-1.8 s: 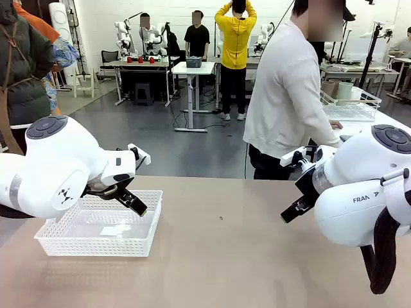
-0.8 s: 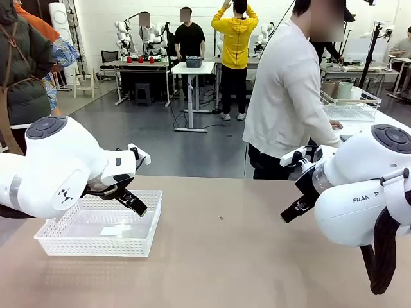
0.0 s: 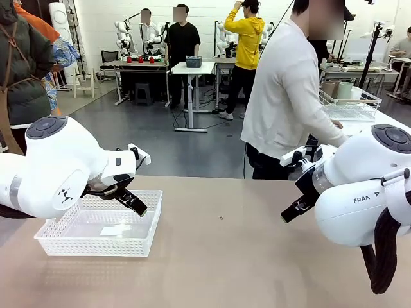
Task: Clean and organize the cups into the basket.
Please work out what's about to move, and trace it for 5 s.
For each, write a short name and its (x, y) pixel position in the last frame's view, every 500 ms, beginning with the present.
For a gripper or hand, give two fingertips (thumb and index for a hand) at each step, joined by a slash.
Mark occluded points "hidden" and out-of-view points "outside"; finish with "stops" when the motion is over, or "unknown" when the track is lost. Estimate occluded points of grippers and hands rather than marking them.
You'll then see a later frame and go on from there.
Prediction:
brown cup: (328, 92) (328, 92) (328, 92) (328, 92) hidden (328, 70) (336, 68) (349, 78) (358, 85) hidden hidden
blue cloth: (353, 141) (353, 135) (347, 122) (337, 101) (336, 85) (341, 74) (347, 78) (347, 93) (348, 100) (350, 94) (352, 89)
hand on the left: (353, 139)/(359, 142) (355, 119)/(361, 123) (352, 100)/(357, 103) (339, 91)/(344, 93) (334, 90)/(338, 89) (339, 77)/(345, 75) (344, 76)/(351, 74) (348, 85)/(356, 87) (352, 92)/(360, 96) (351, 87)/(358, 90) (350, 82)/(357, 83)
hand on the right: (336, 127)/(343, 128) outside outside (326, 82)/(335, 78) outside (322, 66)/(327, 60) (328, 62)/(336, 57) (343, 71)/(354, 67) (350, 80)/(360, 75) (344, 79)/(353, 75) (338, 79)/(346, 75)
robot's left gripper: (143, 213)/(123, 199) (130, 201)/(111, 182) (107, 178)/(88, 154) (112, 185)/(93, 163) (94, 145)/(83, 155) (32, 121)/(30, 153) outside outside outside stops
robot's right gripper: (307, 203)/(285, 218) (332, 172)/(305, 191) (368, 173)/(339, 198) (364, 172)/(334, 195) (371, 172)/(359, 164) outside outside outside outside stops

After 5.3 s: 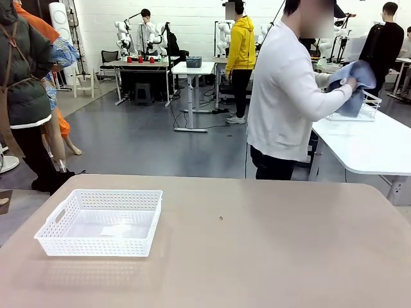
brown cup: hidden hidden hidden hidden hidden hidden (369, 91) (365, 96) (357, 122) (346, 167) (335, 212)
blue cloth: (353, 85) (346, 100) (344, 99) (345, 102) (353, 97) (360, 94) (359, 112) (357, 130) (358, 137) stops
hand on the left: (349, 78)/(356, 79) (342, 87)/(348, 89) (343, 87)/(349, 89) (343, 90)/(350, 93) (348, 88)/(357, 91) (354, 88)/(364, 91) (358, 105)/(364, 112) (364, 117)/(365, 126) (359, 128)/(356, 137) (341, 166)/(339, 183) (323, 204)/(321, 229)
hand on the right: (335, 78)/(342, 74) (339, 81)/(349, 80) (336, 82)/(345, 81) (342, 85)/(351, 85) (356, 79)/(367, 80) (369, 76)/(380, 77) (366, 87)/(376, 90) (359, 94)/(366, 100) (352, 107)/(360, 108) (351, 115)/(360, 115) (350, 123)/(359, 123)

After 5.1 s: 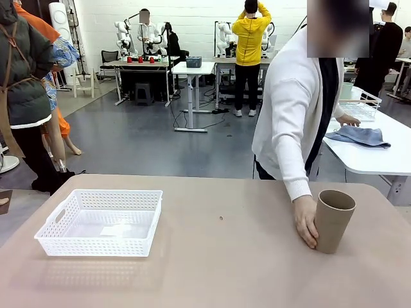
blue cloth: (358, 137) (359, 137) (359, 137) (356, 134) (347, 126) (352, 80) (345, 110) (356, 112) (360, 109) (357, 108) (354, 104)
hand on the left: (319, 212)/(317, 238) (333, 177)/(333, 196) (347, 143)/(349, 153) (357, 113)/(361, 119) (363, 92)/(367, 97) (376, 75)/(382, 71) (345, 109)/(351, 114) (350, 110)/(358, 113) (354, 107)/(362, 110) (352, 103)/(361, 107) (350, 96)/(358, 99)
hand on the right: (350, 124)/(359, 124) (347, 123)/(355, 122) (343, 121)/(351, 120) (339, 115)/(347, 115) (334, 105)/(342, 106) (343, 66)/(351, 63) (338, 101)/(345, 101) (331, 93)/(337, 90) (330, 79)/(335, 78) (332, 81)/(338, 78) (335, 87)/(342, 82)
robot's left gripper: outside outside outside (18, 159)/outside (42, 175)/(10, 184) (42, 175)/(10, 184) (57, 180)/(26, 183) (65, 185)/(34, 185) (65, 183)/(34, 183) (65, 180)/(34, 180) (75, 171)/(47, 165)
robot's right gripper: outside outside outside outside outside outside outside (401, 233)/outside (400, 233)/outside (394, 232)/outside (380, 227)/(403, 253)

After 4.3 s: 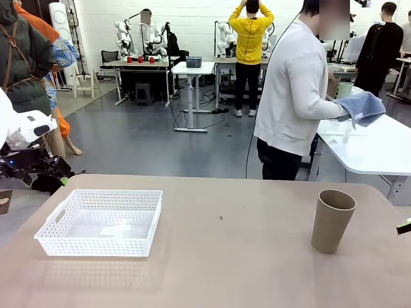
brown cup: (332, 88) hidden hidden hidden (359, 87) (361, 87) (362, 89) (363, 90) (363, 92) (362, 94) hidden
blue cloth: (359, 109) (355, 106) (351, 102) (348, 102) (347, 102) (348, 102) (351, 103) (353, 105) (354, 109) (351, 111) (348, 109)
hand on the left: (353, 106)/(362, 110) (351, 99)/(359, 102) (348, 92)/(356, 94) (348, 98)/(355, 99) (349, 98)/(356, 98) (349, 99)/(357, 100) (349, 102)/(356, 105) (351, 102)/(357, 107) (354, 101)/(361, 106) (351, 104)/(357, 110) (351, 99)/(357, 104)
hand on the right: (331, 78)/(336, 77) (334, 84)/(340, 81) (337, 90)/(344, 84) (346, 89)/(355, 83) (352, 84)/(362, 78) (352, 85)/(363, 79) (352, 87)/(362, 81) (353, 88)/(362, 82) stops
robot's left gripper: (65, 183)/(34, 183) (69, 172)/(40, 168) (74, 174)/(46, 166) (71, 177)/(43, 170) (72, 177)/(44, 170) (71, 177)/(44, 170) (67, 189)/(41, 182) (68, 201)/(42, 195) (66, 210)/(41, 204) (67, 219)/(43, 213) (67, 220)/(48, 215)
robot's right gripper: (400, 232)/outside (383, 229)/(410, 258) (373, 222)/(394, 246) (359, 218)/(377, 241) (350, 220)/(368, 243) (351, 220)/(369, 243) (345, 220)/(362, 242) (338, 222)/(354, 243) (325, 219)/(340, 239) (316, 221)/(331, 242) (312, 225)/(324, 242)

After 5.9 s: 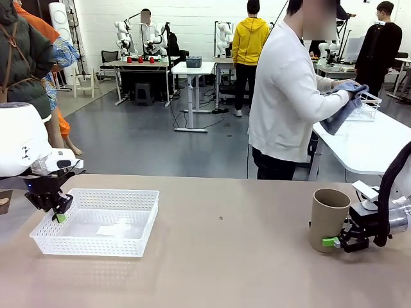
white plastic basket: (98, 223) (94, 227) (105, 224) (127, 221) (159, 217) (187, 216) (196, 218) stops
brown cup: (329, 220) (329, 220) (332, 219) (338, 199) (345, 174) (356, 153) (357, 153) (357, 153) (357, 153) (287, 155) (239, 170)
blue cloth: (344, 104) (349, 113) (352, 113) (351, 114) (343, 113) (340, 111) (340, 114) (342, 116) (342, 115) hidden (344, 123)
hand on the left: (352, 90)/(358, 93) (351, 99)/(355, 104) (352, 100)/(355, 104) (351, 100)/(355, 104) (345, 99)/(348, 103) (344, 98)/(347, 102) (344, 104)/(347, 108) (345, 104)/(349, 108) (346, 103)/(351, 107) outside outside
hand on the right: (347, 84)/(360, 85) (351, 90)/(362, 94) (352, 90)/(363, 93) (347, 90)/(357, 91) (344, 89)/(352, 89) (343, 89)/(351, 89) (342, 94)/(350, 94) (342, 95)/(350, 96) (343, 95)/(353, 97) (343, 95)/(351, 97) outside
robot's left gripper: (62, 221)/(56, 219) (60, 220)/(58, 220) (67, 220)/(65, 220) (84, 216)/(82, 216) (118, 213)/(116, 213) (145, 213)/(143, 213) (154, 213)/(152, 213) stops
robot's right gripper: (311, 229)/(319, 240) (311, 231)/(316, 239) (313, 229)/(326, 246) (320, 210)/(333, 226) (325, 185)/(339, 199) (333, 167)/(347, 178) (334, 166)/(347, 177) (334, 166)/(348, 177) (332, 167)/(346, 177) (279, 168)/(286, 179) (243, 184)/(244, 197)

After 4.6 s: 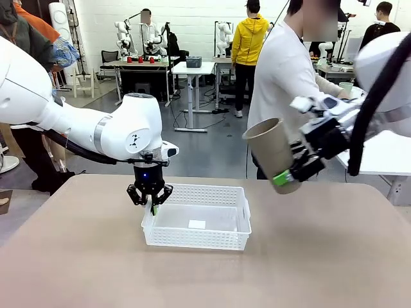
brown cup: (274, 155) (231, 173) (222, 178) (216, 183) (210, 189) (209, 199) (212, 213) (213, 221) stops
blue cloth: hidden (344, 123) (344, 117) (343, 115) (341, 114) hidden hidden hidden hidden (352, 109) (354, 107)
hand on the right: (343, 95)/(351, 97) outside outside outside outside outside outside outside outside (342, 93)/(352, 89) (347, 90)/(356, 87)
robot's right gripper: (269, 172)/(275, 183) (238, 185)/(238, 199) (229, 190)/(228, 203) (230, 187)/(229, 201) (218, 193)/(217, 208) (225, 204)/(223, 220) (223, 222)/(221, 238) (225, 218)/(223, 237) (221, 210)/(218, 229) (232, 160)/(233, 174) (316, 181)/(332, 202)

